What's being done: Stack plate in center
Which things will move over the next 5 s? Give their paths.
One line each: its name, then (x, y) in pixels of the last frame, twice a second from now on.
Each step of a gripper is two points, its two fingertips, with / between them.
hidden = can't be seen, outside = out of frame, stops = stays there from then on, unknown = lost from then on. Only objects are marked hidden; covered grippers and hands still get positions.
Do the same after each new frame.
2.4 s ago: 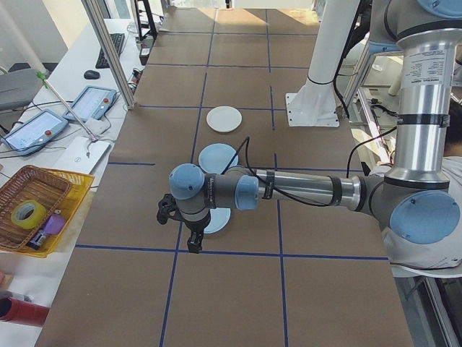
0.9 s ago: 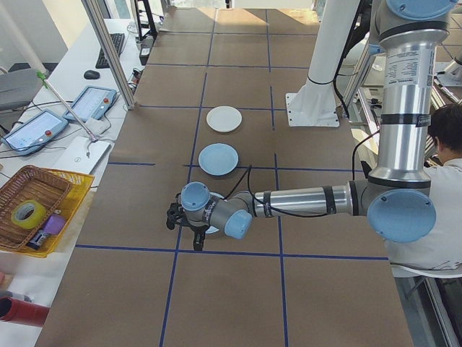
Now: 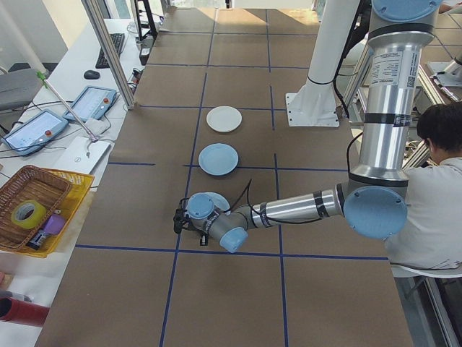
light blue plate: (209, 213) (206, 202) (203, 192) (205, 180) (208, 168) (212, 157) (215, 158) stops
robot gripper: (201, 244)/(206, 245) (199, 236)/(204, 236) (197, 227)/(202, 228) (203, 211)/(208, 212) (210, 193)/(214, 194) (217, 176)/(221, 176) (223, 158)/(227, 159) (229, 140)/(233, 141) (230, 135)/(235, 136) stops

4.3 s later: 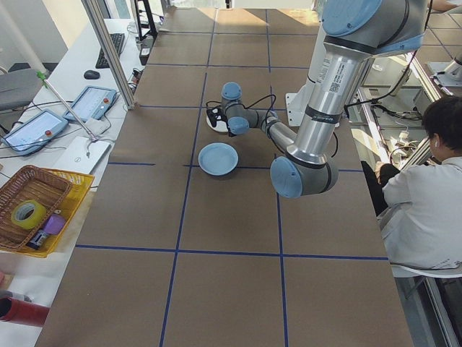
white plate: (224, 119) (224, 119) (224, 119) (222, 117) (220, 123) (220, 139) (220, 155) stops
robot gripper: (229, 135)/(234, 136) (230, 134)/(235, 135) (231, 133)/(236, 134) (228, 133)/(232, 133) (223, 142)/(227, 142) (219, 160)/(224, 161) (216, 177)/(220, 178) (212, 180)/(217, 181) (207, 193)/(213, 194) (200, 218)/(207, 219) (193, 243)/(200, 244)

